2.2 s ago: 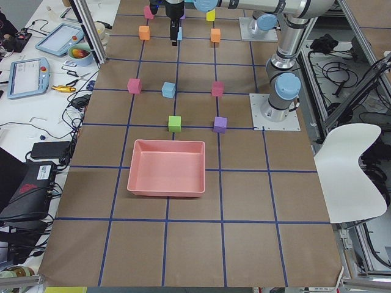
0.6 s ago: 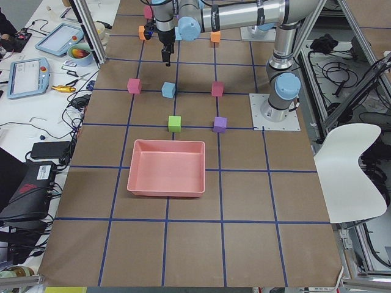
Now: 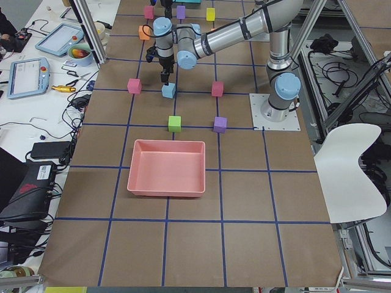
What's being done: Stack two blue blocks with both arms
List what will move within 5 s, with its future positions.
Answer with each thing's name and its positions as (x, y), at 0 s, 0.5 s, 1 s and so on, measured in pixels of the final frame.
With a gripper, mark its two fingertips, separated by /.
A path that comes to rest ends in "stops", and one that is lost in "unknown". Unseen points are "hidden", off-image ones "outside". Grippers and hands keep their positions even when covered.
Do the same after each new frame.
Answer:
light blue block: (169, 90) (169, 90) (169, 90) (167, 86) (165, 83) (163, 78) (160, 71) (156, 65) (151, 59) (146, 52) (141, 46)
light blue block: (177, 34) (177, 34) (176, 34) (164, 36) (152, 38) (143, 43) (143, 54) (145, 57) stops
robot's left gripper: (167, 86)/(172, 75) (167, 93)/(171, 82) (166, 96)/(169, 85) (168, 93)/(170, 86) (165, 87)/(166, 81) (162, 82)/(164, 75) (160, 76)/(162, 69) (155, 70)/(156, 63) (150, 64)/(151, 57) (145, 60)/(146, 53) (140, 50)/(141, 43)
robot's right gripper: (170, 27)/(171, 19) (174, 34)/(175, 27) (174, 37)/(175, 31) (169, 32)/(169, 28) (150, 31)/(151, 27) (139, 46)/(140, 42) (140, 57)/(142, 52) (142, 60)/(144, 55) (141, 59)/(144, 51) (144, 38)/(148, 30) (153, 16)/(155, 8)

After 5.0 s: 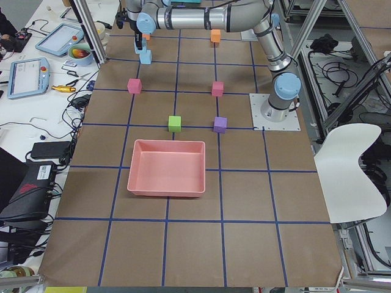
robot's left gripper: (140, 50)/(141, 43) (142, 47)/(142, 41) (143, 47)/(143, 41) (144, 50)/(144, 44) (143, 52)/(143, 46) (142, 53)/(143, 47) (143, 54)/(143, 46) (143, 47)/(143, 36) (147, 37)/(150, 27) (166, 37)/(170, 27) (186, 50)/(189, 40)
robot's right gripper: (152, 17)/(155, 9) (169, 6)/outside (182, 1)/outside outside outside stops

